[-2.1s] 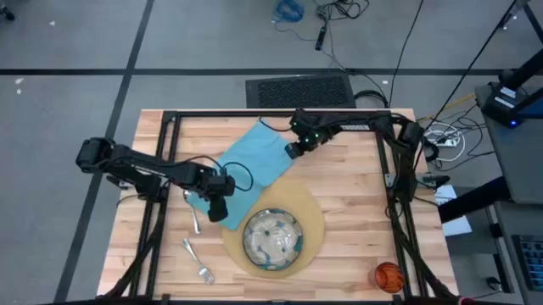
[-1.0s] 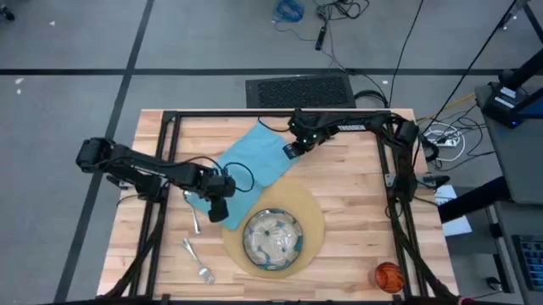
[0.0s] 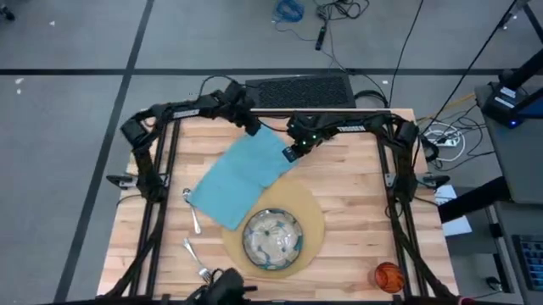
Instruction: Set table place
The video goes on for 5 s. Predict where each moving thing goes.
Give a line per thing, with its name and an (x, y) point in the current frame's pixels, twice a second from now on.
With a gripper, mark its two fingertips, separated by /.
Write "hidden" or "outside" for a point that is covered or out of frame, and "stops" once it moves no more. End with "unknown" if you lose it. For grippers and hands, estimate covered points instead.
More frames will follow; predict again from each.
light blue cloth napkin: (242, 174) (242, 174) (242, 174) (242, 174) (242, 170) (242, 166) (248, 160) (263, 161) (277, 168) (279, 171) (280, 173)
left gripper: (252, 132)/(260, 124) (256, 131)/(266, 125) (252, 135)/(260, 126) (255, 133)/(260, 127) (249, 125)/(253, 120) (243, 117)/(246, 113) (236, 114)/(238, 111) (239, 118)/(240, 114) (250, 131)/(252, 125) (266, 163)/(268, 153) (283, 169)/(283, 155)
right gripper: (293, 161)/(286, 152) (293, 161)/(286, 152) (293, 161)/(287, 153) (292, 158)/(289, 155) (293, 153)/(291, 149) (294, 147)/(293, 144) (297, 139)/(295, 136) (300, 134)/(299, 130) (303, 134)/(302, 130) (308, 140)/(307, 137) (310, 141)/(309, 138)

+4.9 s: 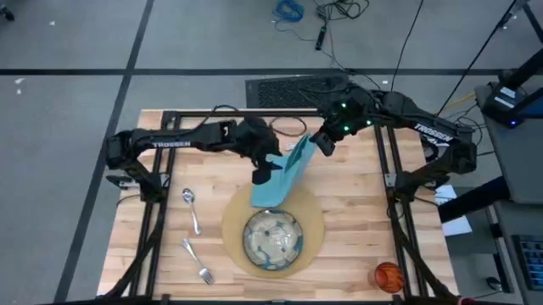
light blue cloth napkin: (280, 173) (280, 173) (281, 173) (281, 173) (281, 173) (281, 173) (281, 171) (279, 161) (278, 152) (275, 140) (266, 117)
left gripper: (283, 169)/(283, 155) (287, 170)/(286, 156) (292, 171)/(289, 157) (293, 171)/(291, 158) (292, 170)/(291, 159) (293, 169)/(292, 162) (291, 164)/(290, 160) (276, 146)/(275, 141) (261, 127)/(260, 123) (247, 108)/(247, 104) (240, 85)/(239, 81)
right gripper: (310, 141)/(309, 138) (311, 141)/(310, 137) (312, 140)/(311, 137) (313, 139)/(312, 136) (313, 139)/(312, 136) (313, 140)/(312, 136) (313, 138)/(312, 135) (313, 129)/(312, 125) (313, 120)/(312, 116) (310, 109)/(309, 105) (294, 91)/(294, 86)

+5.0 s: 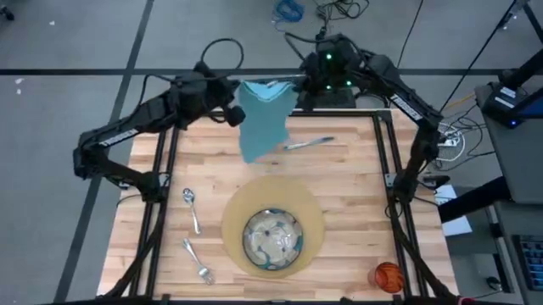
light blue cloth napkin: (266, 117) (272, 136) (273, 170) (273, 174) stops
left gripper: (240, 85)/(239, 81) (245, 123)/(245, 119) (245, 167)/(245, 164) (245, 165)/(245, 161) (246, 165)/(246, 160) (247, 169)/(248, 160) (246, 172)/(249, 161) (247, 177)/(250, 166) (248, 185)/(252, 172) (250, 189)/(254, 176) (251, 188)/(254, 176)
right gripper: (294, 91)/(294, 86) (297, 128)/(296, 125) (298, 162)/(297, 158) (296, 158)/(294, 155) (294, 156)/(292, 152) (294, 158)/(290, 152) (294, 158)/(289, 151) (296, 160)/(290, 152) (299, 163)/(293, 155) stops

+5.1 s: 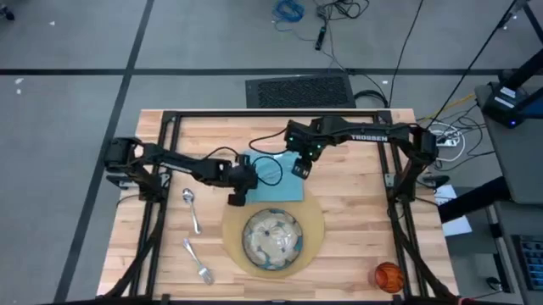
left gripper: (251, 187)/(254, 175) (253, 183)/(254, 177) (256, 176)/(256, 173) (255, 170)/(256, 166) (252, 165)/(253, 160) (249, 160)/(251, 154) (248, 168)/(251, 159) (247, 186)/(249, 175) (246, 202)/(247, 191) (246, 205)/(247, 196) (246, 202)/(247, 198)
right gripper: (300, 165)/(294, 157) (300, 165)/(294, 157) (300, 165)/(294, 157) (300, 167)/(295, 158) (300, 171)/(295, 161) (300, 174)/(296, 163) (301, 184)/(298, 172) (301, 194)/(299, 182) (300, 202)/(297, 191) (299, 205)/(296, 195) (298, 204)/(296, 196)

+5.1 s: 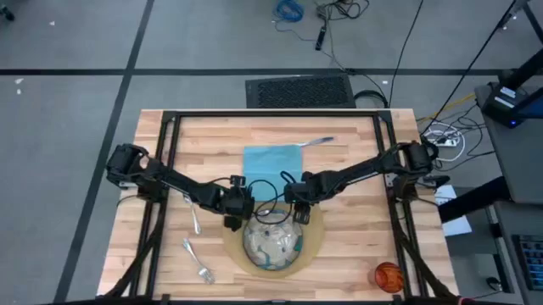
light blue cloth napkin: (272, 174) (272, 174) (271, 174) (271, 178) (266, 189) (270, 176) stops
left gripper: (246, 202)/(247, 198) (246, 202)/(247, 198) (249, 201)/(250, 197) (243, 186)/(243, 183) (242, 179)/(243, 175) (246, 172)/(246, 169) (246, 167)/(246, 164) (244, 172)/(244, 168) (243, 177)/(243, 170) stops
right gripper: (298, 203)/(296, 197) (297, 201)/(296, 197) (294, 200)/(294, 197) (289, 185)/(288, 181) (287, 173)/(286, 169) (285, 164)/(284, 160) (287, 162)/(286, 158) (292, 169)/(291, 165) (294, 174)/(292, 167) stops

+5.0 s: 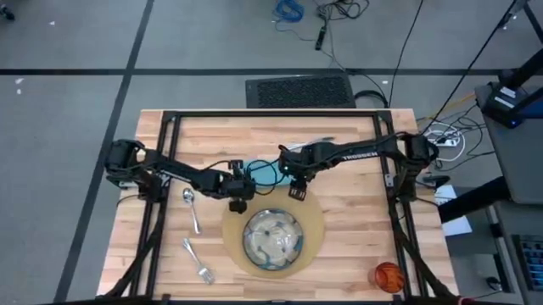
left gripper: (244, 178)/(244, 166) (243, 173)/(244, 161) (241, 168)/(244, 156) (239, 164)/(243, 152) (233, 152)/(240, 143) (229, 155)/(239, 148) (232, 162)/(242, 155) (235, 167)/(245, 161) (238, 171)/(248, 164) (240, 174)/(250, 166) (240, 175)/(250, 168)
right gripper: (296, 177)/(292, 166) (302, 173)/(301, 163) (307, 170)/(310, 159) (313, 166)/(319, 156) (310, 177)/(315, 166) (308, 179)/(313, 169) (307, 181)/(311, 171) (306, 181)/(311, 171) stops

